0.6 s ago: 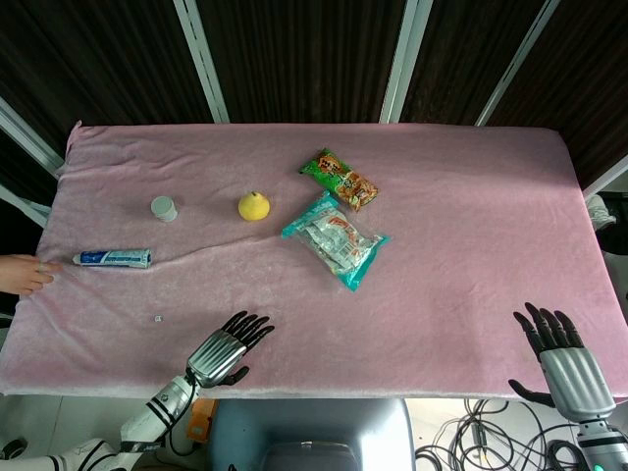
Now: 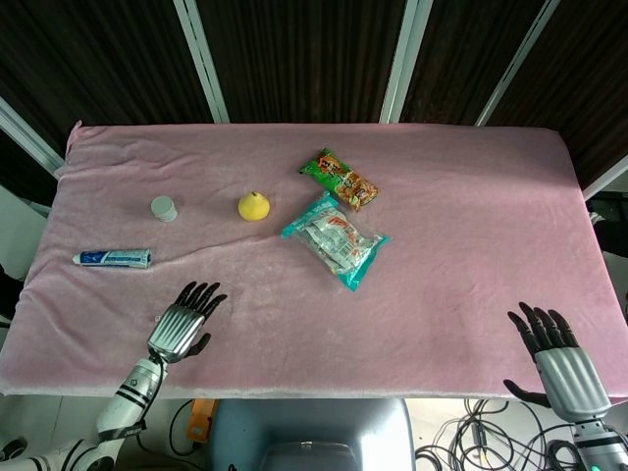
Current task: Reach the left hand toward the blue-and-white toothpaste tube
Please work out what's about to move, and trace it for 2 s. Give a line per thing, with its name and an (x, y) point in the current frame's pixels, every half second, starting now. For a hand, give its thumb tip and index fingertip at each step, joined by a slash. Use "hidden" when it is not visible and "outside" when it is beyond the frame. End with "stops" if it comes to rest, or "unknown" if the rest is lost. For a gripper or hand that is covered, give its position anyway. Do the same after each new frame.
small white die: (158, 318) (158, 318) (158, 318) (159, 317) (184, 313)
left robot hand: (209, 335)/(227, 296) (161, 319)/(169, 301) (159, 322)/(165, 310) (158, 321)/(161, 314) (183, 316)/(187, 310)

